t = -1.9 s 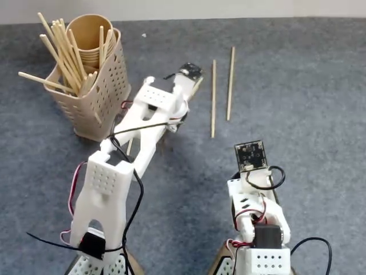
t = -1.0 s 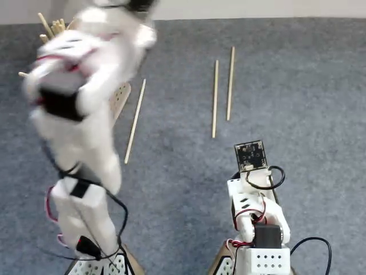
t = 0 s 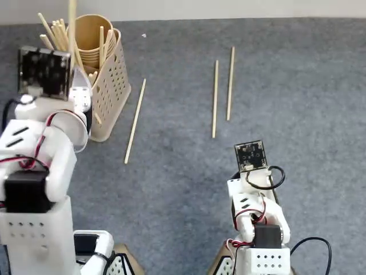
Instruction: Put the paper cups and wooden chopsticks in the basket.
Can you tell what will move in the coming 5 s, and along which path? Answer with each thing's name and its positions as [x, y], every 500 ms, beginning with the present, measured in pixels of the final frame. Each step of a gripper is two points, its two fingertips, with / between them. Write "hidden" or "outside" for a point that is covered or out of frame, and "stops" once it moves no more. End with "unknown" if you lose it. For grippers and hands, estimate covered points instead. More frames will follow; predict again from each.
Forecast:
wooden chopstick: [72, 49] [67, 26] [86, 45] [94, 64] stops
wooden chopstick: [71, 52] [66, 27] [85, 45] [91, 59] [91, 59] [91, 59] [91, 59] [91, 59] hidden [91, 59] [91, 59]
wooden chopstick: [135, 121] [135, 121] [135, 121] [135, 121] [135, 121] [142, 113] [161, 94] [179, 75] [123, 36] [61, 26] [65, 24]
left gripper: [67, 66]/[76, 66] [63, 29]/[71, 27] [65, 39]/[87, 38] [53, 39]/[79, 38] [95, 79]/[117, 82] [129, 99]/[146, 103] [149, 89]/[161, 93] [169, 80]/[176, 82] [115, 45]/[123, 47] [55, 35]/[66, 35] [61, 30]/[70, 29]

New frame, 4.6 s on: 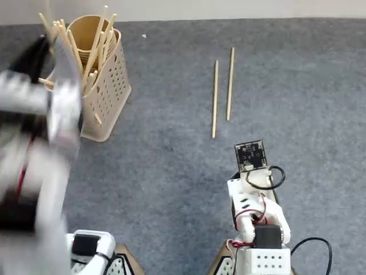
wooden chopstick: [91, 59] [91, 59] [92, 61] [95, 70] stops
wooden chopstick: [51, 26] [68, 24] [91, 41] hidden [89, 73] stops
left gripper: [45, 36]/[57, 35] [65, 29]/[73, 27] [66, 28]/[88, 27] [110, 37]/[132, 41] [180, 71]/[197, 81] [201, 91]/[217, 98] [210, 102]/[225, 107] [210, 108]/[225, 112] [212, 102]/[227, 106] [208, 99]/[223, 101] [209, 91]/[225, 93]
right gripper: [244, 163]/[250, 162] [244, 163]/[250, 162] [244, 163]/[250, 162] [243, 163]/[250, 162] [247, 163]/[254, 162] [267, 167]/[274, 167] [283, 171]/[290, 172] [296, 176]/[303, 178] stops

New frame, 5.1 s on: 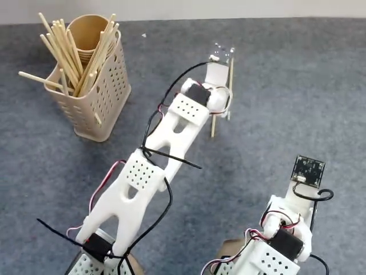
wooden chopstick: [215, 99] [217, 99] [217, 99] [217, 99] [215, 99] [205, 99] stops
wooden chopstick: [230, 84] [235, 84] [236, 84] [237, 84] [239, 85] [244, 88] [244, 88] [236, 89] hidden hidden hidden
left gripper: [209, 89]/[225, 92] [212, 96]/[228, 98] [215, 97]/[230, 100] [217, 96]/[232, 100] [216, 99]/[229, 102] [205, 92]/[216, 93] [208, 97]/[222, 100] [218, 99]/[227, 103] [206, 94]/[212, 96] [198, 93]/[204, 95] [199, 94]/[204, 95]

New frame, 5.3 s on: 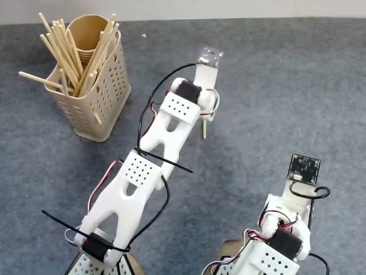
wooden chopstick: [205, 99] [205, 99] [205, 100] hidden hidden hidden hidden hidden hidden [66, 26] [70, 39]
wooden chopstick: hidden [196, 89] [196, 89] hidden hidden hidden hidden hidden hidden [65, 24] [68, 40]
left gripper: [200, 93]/[205, 95] [192, 89]/[198, 91] [191, 92]/[205, 95] [197, 95]/[208, 98] [203, 99]/[210, 101] [217, 96]/[223, 99] [147, 34]/[154, 36] [108, 12]/[115, 13] [89, 19]/[97, 17] [70, 25]/[79, 22] [64, 37]/[78, 34]

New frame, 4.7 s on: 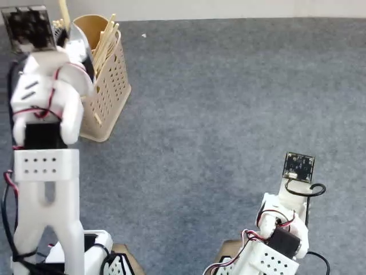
wooden chopstick: [94, 64] [93, 69] [91, 73] [95, 75] [97, 77] [97, 77] [97, 77] [97, 78] [97, 81] [93, 76] [94, 77]
wooden chopstick: [95, 70] [90, 69] [85, 69] [90, 74] [94, 74] [94, 74] [94, 75] [94, 76] [95, 79] [89, 73] [90, 74]
wooden chopstick: [89, 73] [88, 76] [87, 77] [84, 84] [82, 89] [82, 89] [82, 89] [82, 89] [83, 91] [79, 88] [79, 88]
wooden chopstick: [66, 26] [73, 47] [78, 64] [61, 159] [61, 159] [61, 159] [60, 158] [58, 156] [55, 167] [52, 161] [53, 161]
wooden chopstick: [65, 24] [69, 50] [70, 99] [59, 202] [55, 233] [55, 233] [54, 232] [51, 230] [50, 225] [48, 231] hidden
beige perforated basket: [90, 86] [90, 86] [90, 87] [91, 87] [93, 88] [93, 88] [93, 88] [93, 89] [95, 95] [90, 86] [90, 87]
left gripper: [63, 27]/[71, 23] [65, 43]/[82, 40] [67, 55]/[90, 54] [27, 61]/[36, 59] [8, 111]/[21, 109] [23, 170]/[43, 174] [33, 207]/[51, 216] [33, 225]/[50, 233] [46, 221]/[56, 227] [45, 199]/[51, 202] [37, 103]/[42, 106]
right gripper: [286, 172]/[293, 173] [286, 172]/[293, 173] [286, 172]/[293, 173] [286, 172]/[293, 173] [281, 171]/[288, 172] [277, 170]/[284, 171] [276, 170]/[283, 170] stops

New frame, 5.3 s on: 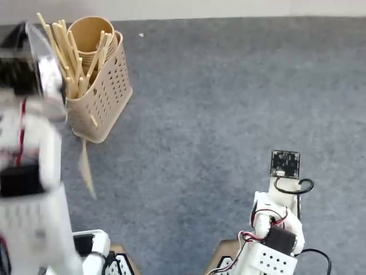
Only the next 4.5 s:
wooden chopstick: hidden [53, 161] [53, 161] [53, 161] [52, 161] [49, 163] [47, 164] hidden [41, 129] [70, 119]
wooden chopstick: [83, 158] [104, 194] [112, 209] stops
left gripper: [23, 22]/[28, 23] outside [33, 159]/[53, 158] [35, 161]/[54, 156] [39, 164]/[55, 157] [41, 167]/[52, 162] [44, 171]/[50, 168] [9, 128]/[10, 125] [28, 158]/[36, 157] [64, 125]/[71, 127]

